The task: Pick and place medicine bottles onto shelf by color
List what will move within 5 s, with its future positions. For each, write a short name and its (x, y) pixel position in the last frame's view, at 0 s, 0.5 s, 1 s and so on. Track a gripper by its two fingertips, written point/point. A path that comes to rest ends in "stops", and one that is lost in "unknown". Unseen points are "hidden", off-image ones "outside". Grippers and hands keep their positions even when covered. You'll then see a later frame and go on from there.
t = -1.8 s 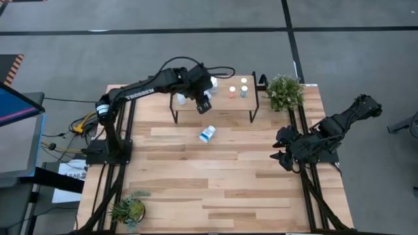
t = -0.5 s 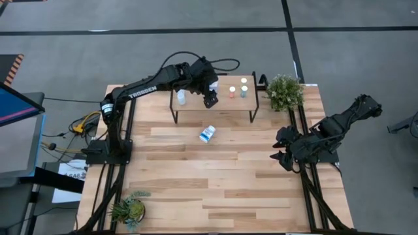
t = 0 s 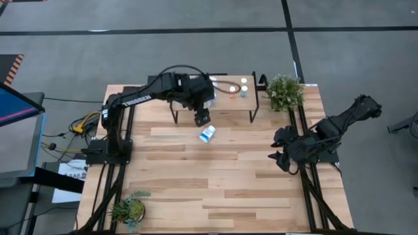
robot's left gripper: (204, 102)/(208, 112) (193, 84)/(197, 93) (194, 83)/(195, 86) (200, 84)/(200, 85) (202, 88)/(202, 88) (199, 89)/(199, 89) (195, 90)/(195, 90) (201, 87)/(201, 87) (198, 86)/(198, 86) (194, 88)/(194, 88) (195, 88)/(195, 88)
robot's right gripper: (268, 157)/(271, 147) (262, 151)/(267, 142) (256, 145)/(262, 137) (255, 140)/(262, 133) stops

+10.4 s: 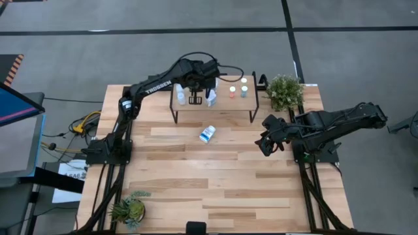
robot's left gripper: (198, 85)/(198, 85) (202, 97)/(202, 97) (208, 112)/(208, 112) (210, 104)/(210, 104) (207, 96)/(207, 96) (205, 95)/(205, 95) (200, 115)/(200, 115) (180, 138)/(180, 138) (168, 151)/(172, 161) (181, 158)/(190, 167) (198, 135)/(207, 143)
robot's right gripper: (255, 143)/(261, 136) (255, 143)/(261, 136) (256, 143)/(262, 136) (256, 143)/(262, 135) (256, 143)/(262, 135) (256, 143)/(262, 135) (244, 146)/(247, 135) (238, 145)/(243, 136) (244, 140)/(248, 132) (249, 139)/(254, 130) (250, 141)/(255, 132)

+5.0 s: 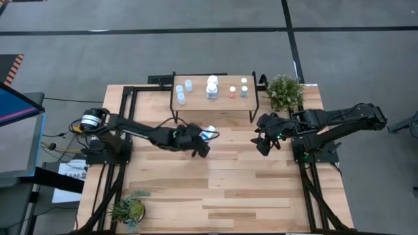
white medicine bottle with blue label: (207, 134) (207, 134) (207, 134) (207, 134) (208, 133) (212, 139) (217, 147) (222, 144) (226, 146) (231, 156) (231, 155)
robot's left gripper: (198, 135)/(207, 143) (203, 131)/(212, 139) (203, 137)/(211, 146) (202, 137)/(212, 144) (202, 133)/(212, 140) (206, 137)/(212, 142) (212, 149)/(217, 154) (217, 142)/(223, 148) (221, 146)/(225, 154) (225, 155)/(228, 165) (226, 155)/(229, 165)
robot's right gripper: (250, 141)/(255, 132) (252, 141)/(257, 132) (252, 141)/(257, 132) (252, 143)/(257, 133) (252, 143)/(257, 133) (252, 143)/(257, 133) (252, 144)/(257, 134) (252, 144)/(255, 134) (245, 154)/(242, 141) (244, 157)/(239, 144) (239, 158)/(235, 146)

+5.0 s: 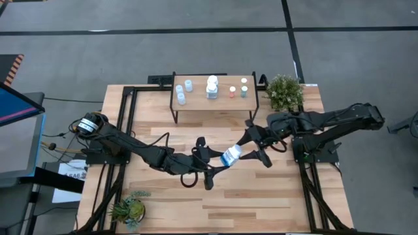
white medicine bottle with blue label: (231, 155) (232, 157) (231, 156) (227, 145) (223, 133) (218, 122) (213, 110) (210, 103) hidden hidden hidden
robot's left gripper: (226, 155)/(229, 165) (227, 157)/(229, 167) (227, 158)/(229, 168) (224, 155)/(227, 167) (199, 141)/(204, 155) (186, 136)/(192, 149) (169, 131)/(175, 145) (166, 130)/(171, 144) stops
robot's right gripper: (239, 158)/(235, 146) (240, 160)/(234, 148) (239, 161)/(234, 150) (238, 159)/(235, 152) (235, 149)/(233, 142) (218, 118)/(220, 112) (209, 107)/(214, 102) (211, 100)/(217, 95) (215, 102)/(220, 97) (216, 100)/(222, 94) (216, 98)/(223, 91)

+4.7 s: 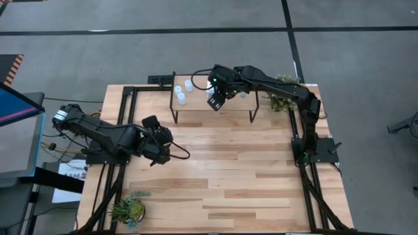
robot's right gripper: (215, 99)/(222, 93) (214, 96)/(221, 89) (224, 98)/(230, 91) (239, 109)/(241, 105) (240, 126)/(242, 123) (225, 107)/(227, 105) (224, 102)/(225, 100) (219, 102)/(221, 100) (216, 104)/(217, 102) (226, 96)/(227, 96) (226, 95)/(226, 94)

